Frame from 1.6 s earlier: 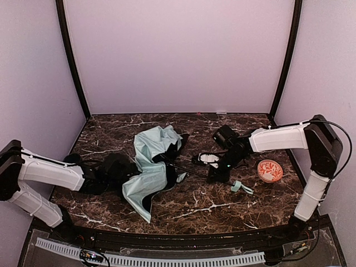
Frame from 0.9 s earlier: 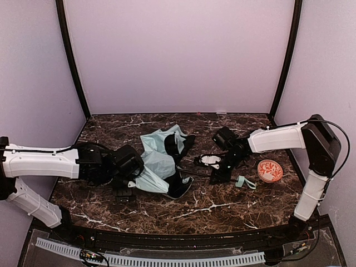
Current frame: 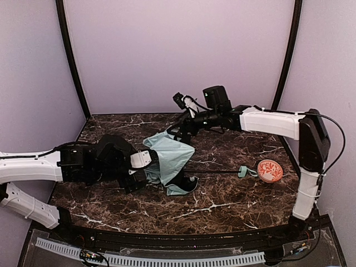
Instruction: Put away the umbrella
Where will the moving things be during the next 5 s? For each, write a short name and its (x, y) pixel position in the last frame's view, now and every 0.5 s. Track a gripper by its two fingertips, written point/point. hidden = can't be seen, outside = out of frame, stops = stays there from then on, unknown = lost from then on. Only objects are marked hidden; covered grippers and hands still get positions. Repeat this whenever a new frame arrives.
mint green and black umbrella: (177, 165) (178, 167) (178, 168) (177, 169) (176, 164) (189, 119) (200, 81) (166, 169) (166, 176) stops
robot's left gripper: (138, 154)/(148, 180) (153, 149)/(164, 176) (172, 157)/(176, 176) (168, 178)/(169, 195) (160, 171)/(160, 201) (145, 147)/(152, 178) (141, 147)/(152, 175) (144, 167)/(149, 192) (147, 177)/(146, 206) (150, 194)/(147, 212) (150, 195)/(148, 210)
robot's right gripper: (167, 132)/(175, 121) (167, 160)/(174, 154) (169, 154)/(177, 147) (199, 171)/(208, 161) (207, 175)/(207, 174) (223, 120)/(224, 118) (225, 99)/(225, 98) (201, 178)/(201, 177) (201, 190)/(201, 189) (202, 195)/(202, 188) (170, 151)/(175, 137)

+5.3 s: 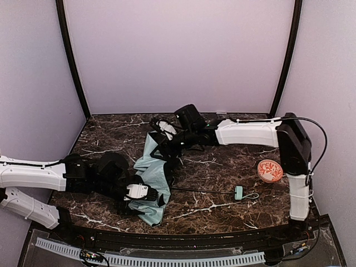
robot's left gripper: (148, 190)/(144, 214) (146, 205)/(143, 221) (151, 205)/(150, 209) (154, 162)/(156, 191) (137, 156)/(146, 172) (151, 153)/(156, 172) (157, 160)/(161, 173) (152, 161)/(152, 161) (154, 165)/(154, 166) (165, 183)/(165, 183) (156, 166)/(157, 188)
robot's right gripper: (152, 155)/(160, 146) (161, 164)/(168, 158) (162, 145)/(170, 139) (178, 129)/(188, 127) (171, 153)/(183, 150) (174, 169)/(181, 163) (164, 153)/(164, 153) (166, 149)/(173, 141) (170, 173)/(173, 170) (148, 167)/(151, 165) (184, 149)/(189, 146)

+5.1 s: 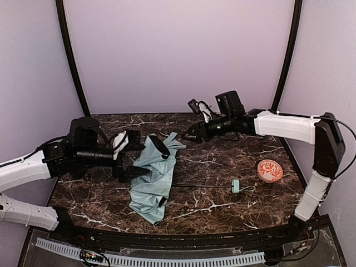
mint green and black umbrella: (163, 179) (163, 179) (163, 179) (163, 180) (162, 181) (162, 181) (162, 181) (162, 181) (162, 179) (167, 177) (175, 176)
robot's left gripper: (145, 148)/(149, 171) (145, 127)/(159, 135) (159, 146)/(159, 146) (175, 146)/(175, 146) (164, 151)/(166, 152) (143, 117)/(157, 128) (127, 119)/(136, 131) (151, 190)/(146, 215) (153, 207)/(145, 229) (160, 200)/(160, 200) (164, 176)/(164, 176)
robot's right gripper: (182, 137)/(189, 134) (177, 141)/(187, 139) (177, 151)/(178, 150) (170, 142)/(171, 142) (192, 130)/(200, 127) (165, 191)/(168, 167) (157, 182)/(158, 181) (157, 169)/(157, 169) (158, 174)/(159, 173) (165, 180)/(165, 180) (176, 190)/(176, 190)

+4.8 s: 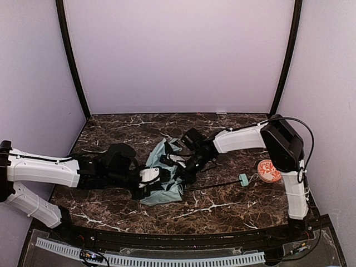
mint green and black umbrella: (171, 176) (179, 175) (181, 174) (181, 174) (181, 174) (182, 174) (182, 172) (182, 171) stops
robot's left gripper: (163, 186)/(163, 186) (171, 174)/(171, 175) (174, 178)/(174, 179) (173, 178)/(173, 178) (175, 170)/(175, 170) (177, 175)/(177, 175) (179, 176)/(179, 176) (180, 176)/(180, 176) (179, 177)/(179, 177) (163, 158)/(168, 168) (168, 132)/(176, 142)
robot's right gripper: (173, 187)/(173, 186) (179, 189)/(179, 189) (191, 176)/(193, 173) (181, 150)/(188, 148) (172, 168)/(174, 168) (174, 165)/(178, 164) (196, 156)/(202, 148) (184, 192)/(184, 173) (182, 192)/(180, 179) (181, 188)/(181, 183) (182, 189)/(181, 184)

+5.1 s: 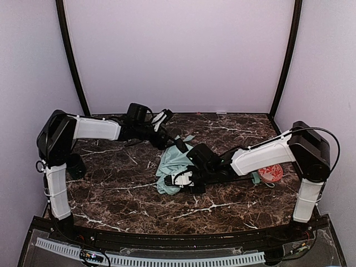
mint green and black umbrella: (182, 170) (182, 171) (181, 171) (182, 171) (183, 170) (186, 171) (188, 172) (194, 174) (194, 175) stops
robot's left gripper: (168, 133)/(177, 143) (193, 163)/(193, 164) (190, 173)/(192, 175) (158, 134)/(168, 143) (156, 151)/(159, 167) (171, 177)/(169, 199) (174, 184)/(172, 192) (178, 189)/(177, 194) (179, 191)/(178, 195) (179, 194)/(178, 197) (166, 181)/(168, 191)
robot's right gripper: (182, 189)/(181, 184) (182, 188)/(181, 183) (181, 188)/(180, 184) (183, 191)/(183, 188) (180, 188)/(180, 186) (179, 188)/(179, 187) (181, 186)/(181, 184) (202, 162)/(205, 157) (190, 196)/(191, 179) (190, 199)/(188, 184) (187, 193)/(187, 188)

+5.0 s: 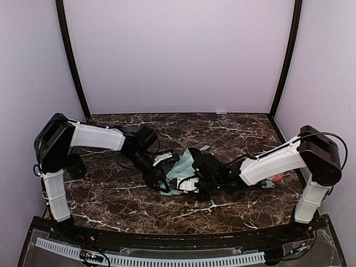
mint green and black umbrella: (191, 176) (190, 174) (190, 176) (191, 178) (193, 177) (193, 175) (189, 177) (186, 181) (184, 184) (183, 186) (185, 184)
robot's left gripper: (166, 181)/(168, 191) (166, 168)/(167, 189) (174, 172)/(170, 195) (174, 182)/(172, 191) (172, 188)/(171, 195) (173, 187)/(173, 192) (173, 192)/(172, 196) (171, 193)/(171, 196) (169, 199)/(169, 201) (168, 197)/(169, 200) (154, 163)/(158, 174)
robot's right gripper: (187, 193)/(187, 188) (183, 187)/(184, 184) (181, 191)/(182, 188) (183, 193)/(184, 189) (195, 172)/(197, 164) (194, 185)/(197, 169) (186, 195)/(186, 178) (183, 195)/(182, 179) (184, 202)/(183, 186) (182, 200)/(182, 194) (188, 197)/(189, 191)

